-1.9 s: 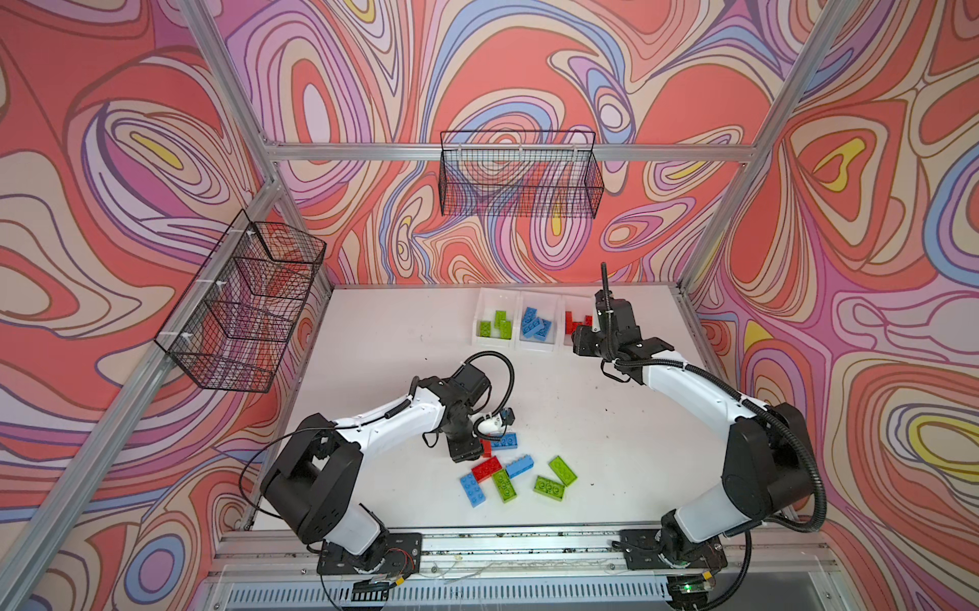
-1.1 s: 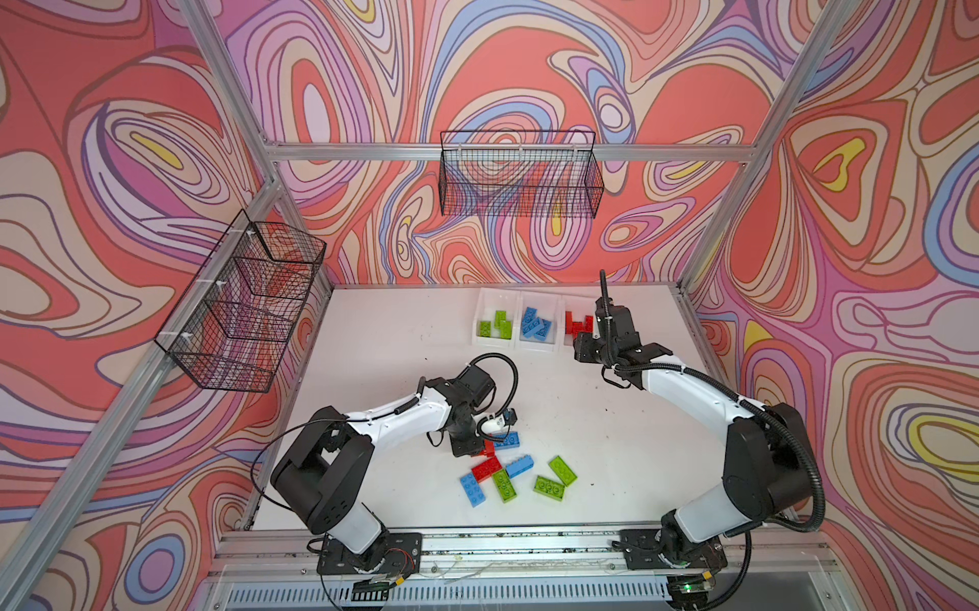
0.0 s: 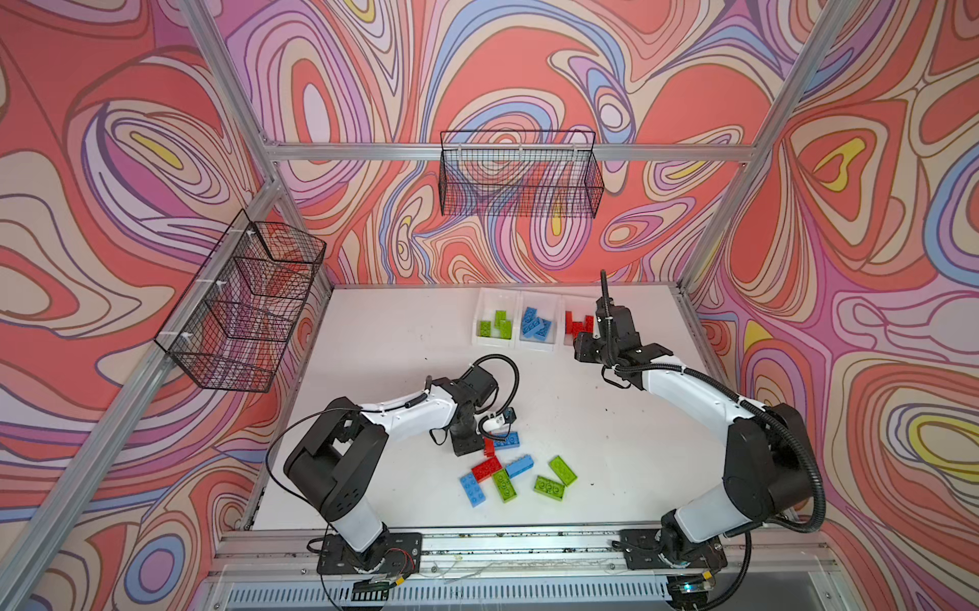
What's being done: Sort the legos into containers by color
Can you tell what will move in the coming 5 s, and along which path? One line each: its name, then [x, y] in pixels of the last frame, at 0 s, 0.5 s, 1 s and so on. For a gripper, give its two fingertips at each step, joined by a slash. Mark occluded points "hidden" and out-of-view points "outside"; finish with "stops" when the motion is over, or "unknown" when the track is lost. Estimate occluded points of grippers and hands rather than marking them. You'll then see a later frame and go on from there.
red lego brick: [483, 446] hidden [552, 331] [573, 331] [576, 334] [575, 335] [575, 335] [575, 335] [575, 335] [575, 335] hidden
blue lego brick: [505, 440] [505, 440] [505, 440] [505, 440] [505, 440] [505, 440] [505, 440] [505, 440] hidden [509, 409] [533, 337]
left gripper: [476, 454]/[483, 440] [477, 428]/[486, 415] [533, 360]/[544, 347] [568, 335]/[579, 320] [565, 338]/[577, 322] [493, 338]/[502, 317] [455, 360]/[463, 338] [446, 373]/[452, 350] [442, 376]/[448, 352] stops
right gripper: [575, 339]/[578, 359] [578, 339]/[581, 360] [590, 359]/[591, 381] [597, 367]/[597, 388] [592, 365]/[594, 386] [546, 387]/[556, 406] [520, 413]/[538, 430] [507, 432]/[523, 448] [501, 437]/[513, 452] [508, 413]/[517, 429] [532, 334]/[536, 351]

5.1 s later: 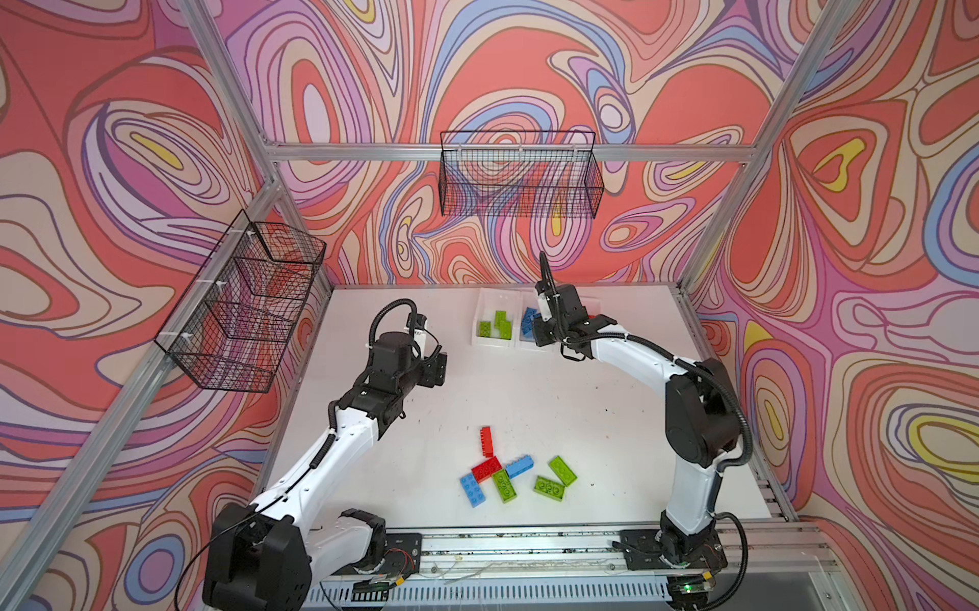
red lego brick: [486, 441] [486, 441] [486, 441] hidden hidden [482, 441] [482, 441] [488, 414] hidden hidden [577, 325]
left gripper: [439, 383]/[445, 359] [460, 408]/[470, 383] [480, 440]/[496, 422] [480, 446]/[497, 439] [479, 445]/[496, 443] [478, 442]/[494, 443] [477, 441]/[494, 443] [483, 415]/[499, 417] [491, 391]/[505, 391] [522, 358]/[536, 355] [569, 331]/[583, 321]
right gripper: [535, 322]/[538, 339] [535, 313]/[538, 331] [568, 310]/[570, 331] [573, 318]/[574, 339] [560, 320]/[562, 341] [542, 322]/[545, 342] [537, 319]/[540, 339] [541, 327]/[546, 345] [535, 328]/[541, 347] [560, 326]/[565, 344] [606, 351]/[613, 370]

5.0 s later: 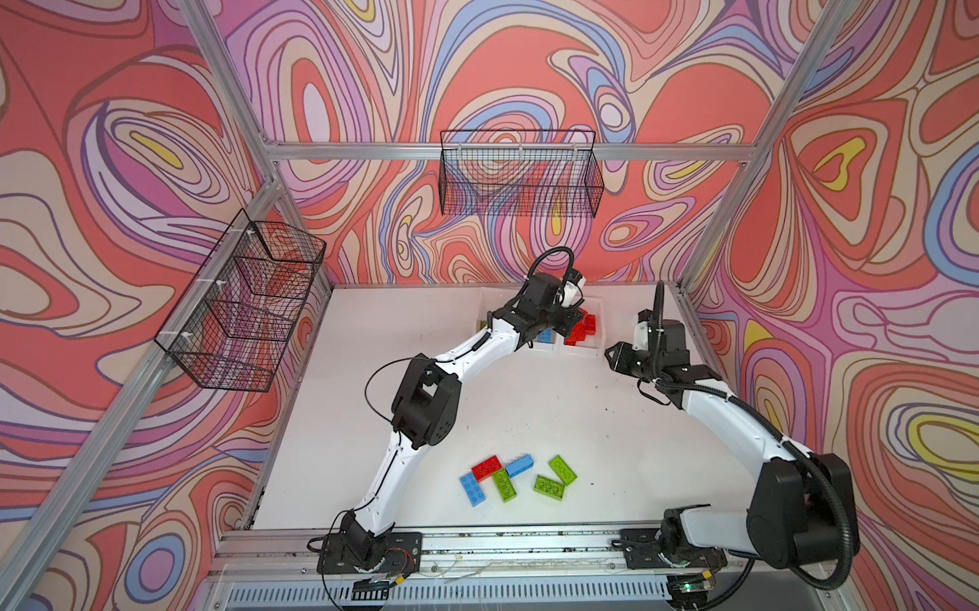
green lego brick: [563, 470] [563, 470] [563, 470] hidden [563, 426] hidden [500, 324] stops
left gripper: [569, 331]/[583, 321] [583, 335]/[597, 319] [519, 304]/[531, 283] [492, 334]/[503, 312] [476, 344]/[485, 323] [458, 381]/[466, 358] [456, 432]/[467, 408] [457, 457]/[468, 432] [467, 492]/[489, 477] [476, 507]/[499, 492] [470, 503]/[488, 495]
right gripper: [606, 351]/[613, 370] [574, 408]/[584, 428] [557, 448]/[571, 467] [551, 456]/[564, 476] [551, 428]/[564, 444] [526, 357]/[534, 372] [491, 312]/[496, 328] [489, 305]/[496, 324] [520, 293]/[528, 313] [523, 309]/[531, 328] [531, 310]/[537, 331]

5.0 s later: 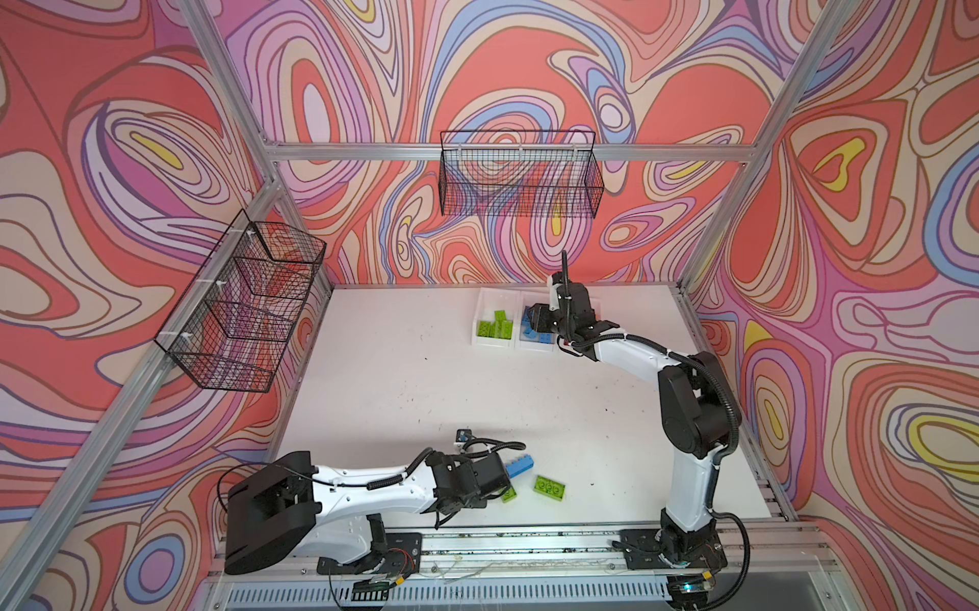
green lego brick: [549, 487] [549, 487] [549, 487] [549, 487] [549, 487] [549, 487] hidden hidden hidden hidden [493, 316]
left gripper: [470, 503]/[488, 495] [456, 489]/[473, 483] [466, 401]/[482, 398] [516, 334]/[530, 328] [525, 325]/[539, 312] [500, 319]/[511, 301] [490, 330]/[500, 310] [479, 343]/[489, 322] [458, 369]/[467, 347] [444, 406]/[457, 385] [447, 440]/[464, 421]
right gripper: [531, 310]/[537, 331] [538, 319]/[543, 340] [556, 348]/[563, 369] [565, 382]/[574, 404] [561, 427]/[572, 448] [551, 474]/[564, 495] [539, 482]/[552, 505] [535, 467]/[548, 488] [540, 405]/[549, 424] [516, 344]/[524, 362] [495, 314]/[503, 332]

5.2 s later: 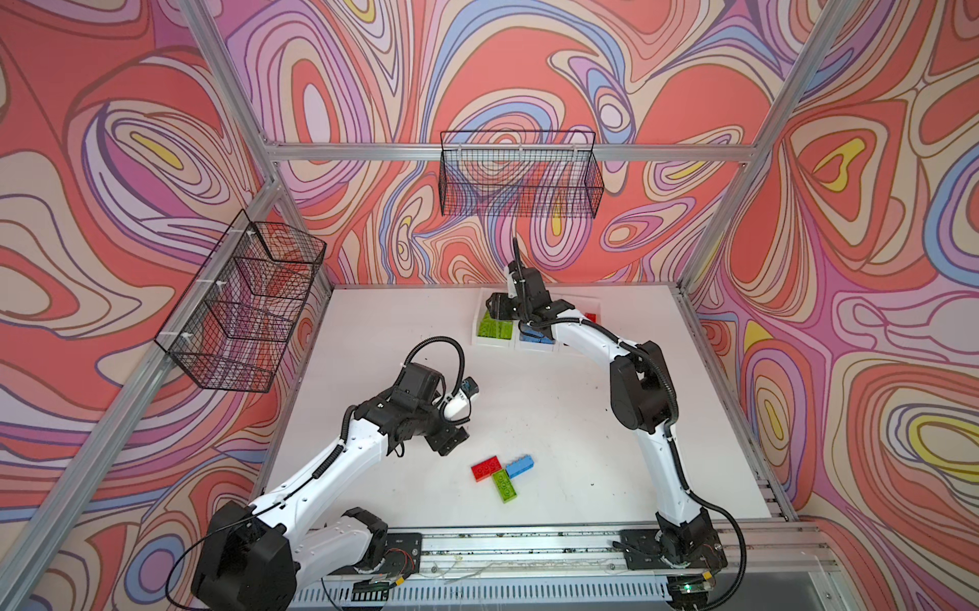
red lego brick: [486, 467] [486, 467] [488, 464] [491, 458] [502, 434] [542, 365] [578, 329] stops
left gripper: [448, 454]/[467, 435] [459, 470]/[477, 453] [469, 472]/[484, 457] [478, 466]/[490, 451] [494, 443]/[503, 429] [532, 378]/[542, 364] [557, 336]/[568, 320] [522, 326]/[535, 307] [469, 330]/[476, 305] [460, 341]/[467, 315] [457, 345]/[463, 318]
right gripper: [486, 302]/[494, 319] [528, 310]/[535, 329] [549, 317]/[555, 336] [561, 321]/[566, 341] [575, 331]/[578, 352] [587, 353]/[590, 372] [580, 368]/[586, 386] [543, 401]/[557, 418] [525, 442]/[543, 458] [521, 457]/[541, 474] [516, 463]/[532, 480]

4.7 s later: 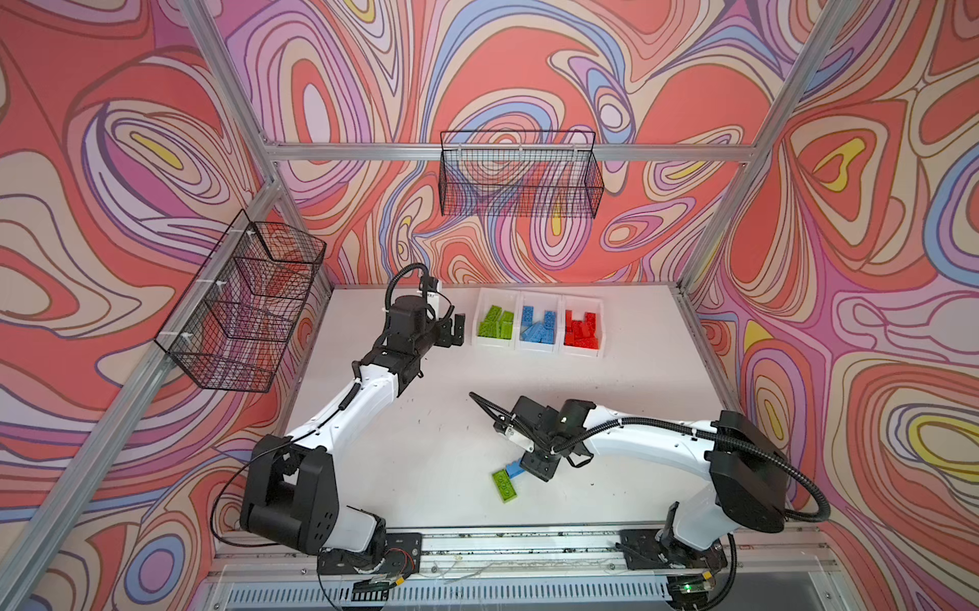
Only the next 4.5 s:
blue lego brick: [519, 466] [519, 464] [511, 450] [522, 392] [537, 327] stops
green lego brick: [503, 484] [503, 484] [503, 484] [503, 484] [503, 484] [503, 484] [498, 489] [492, 481] [497, 384] [500, 332]
left gripper: [457, 345]/[463, 318] [457, 347]/[463, 319] [456, 348]/[462, 320] [467, 389]/[475, 361] [483, 442]/[495, 416] [498, 482]/[519, 468] [490, 489]/[511, 490] [485, 479]/[505, 481] [490, 382]/[508, 384] [497, 329]/[515, 330]
right gripper: [520, 461]/[540, 480] [512, 461]/[528, 477] [508, 450]/[522, 467] [519, 390]/[528, 408] [535, 320]/[540, 340] [550, 313]/[553, 333] [558, 323]/[562, 345] [567, 332]/[570, 353] [580, 347]/[581, 367] [588, 355]/[589, 375]

